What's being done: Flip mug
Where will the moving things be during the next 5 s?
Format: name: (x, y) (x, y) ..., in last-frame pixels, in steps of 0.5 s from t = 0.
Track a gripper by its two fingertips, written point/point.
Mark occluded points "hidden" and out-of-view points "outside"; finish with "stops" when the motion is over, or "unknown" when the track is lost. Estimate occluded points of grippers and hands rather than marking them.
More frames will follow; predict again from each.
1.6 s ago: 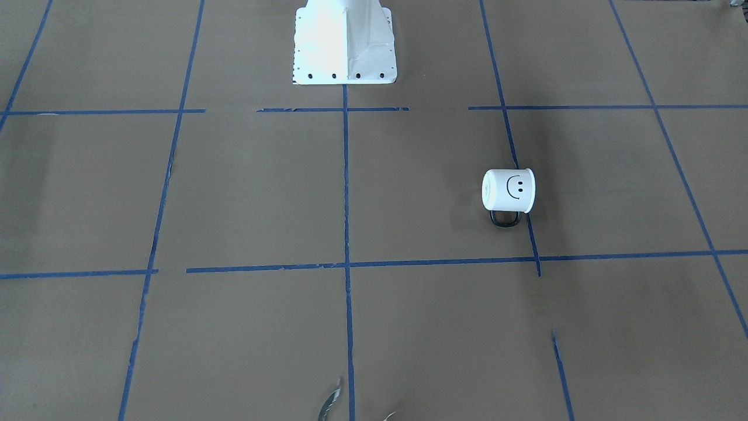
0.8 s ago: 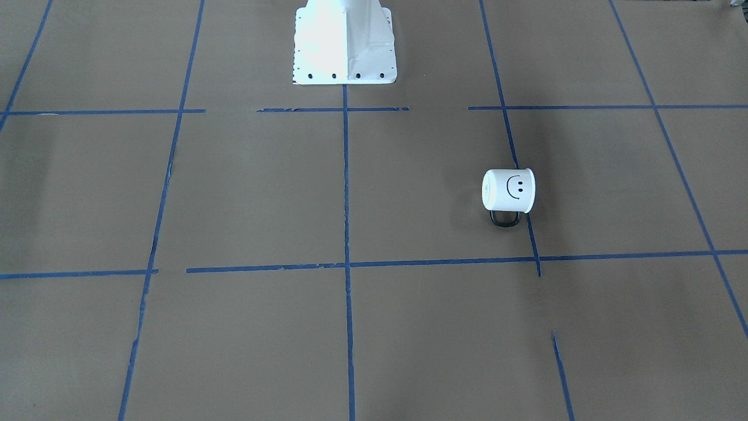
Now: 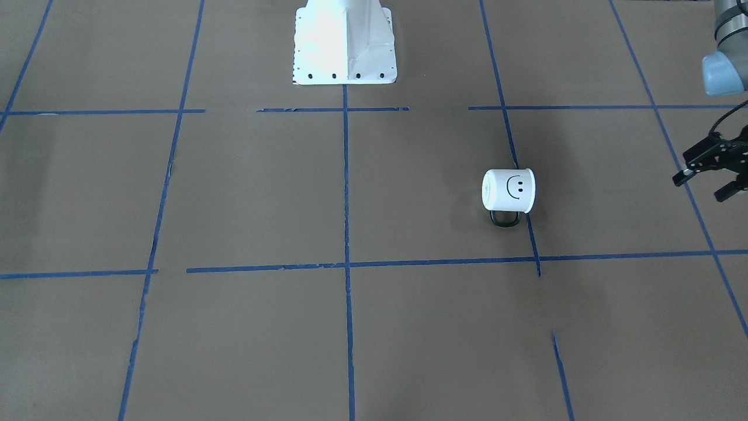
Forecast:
white smiley mug with black handle: (508, 193) (508, 193) (508, 193) (508, 193) (508, 193) (508, 193) (504, 189) (491, 176) (467, 173) (437, 176) (408, 178)
robot's left gripper: (715, 198)/(676, 183) (657, 204)/(629, 191) (611, 206)/(590, 195) (570, 199)/(559, 188) (538, 195)/(531, 183) (525, 195)/(518, 183) (517, 195)/(513, 188) (498, 177)/(497, 176) (473, 166)/(472, 165) (432, 172)/(431, 172) (386, 186)/(383, 186)

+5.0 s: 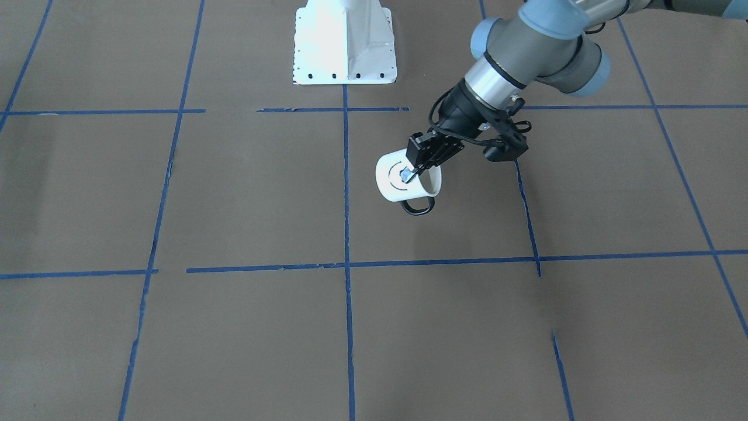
white smiley mug with black handle: (409, 178) (392, 180) (375, 182) (357, 185) (353, 183) (350, 182) stops
robot's left gripper: (389, 185)/(386, 186) (360, 188)/(356, 188) (342, 193)/(338, 194) (338, 193)/(335, 194) (335, 191)/(331, 192) (334, 190)/(329, 191) (344, 182)/(314, 190) (344, 173)/(301, 183) (365, 171)/(318, 176) (421, 178)/(370, 180) (510, 207)/(455, 201)

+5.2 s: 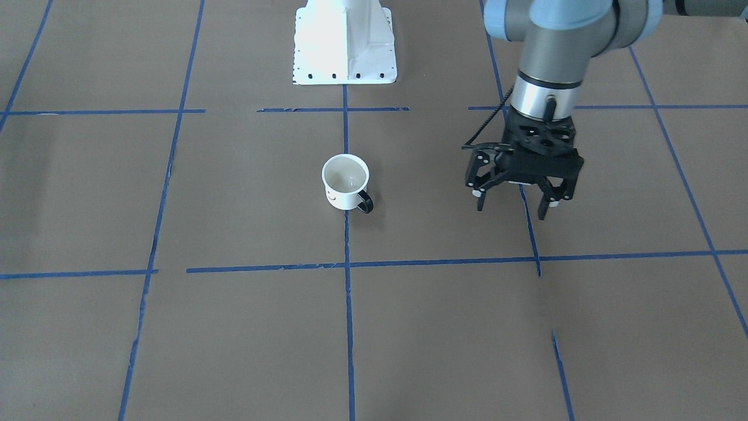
robot's left gripper: (561, 223)/(505, 213) (651, 229)/(597, 214) (742, 223)/(689, 212) outside outside outside outside stops

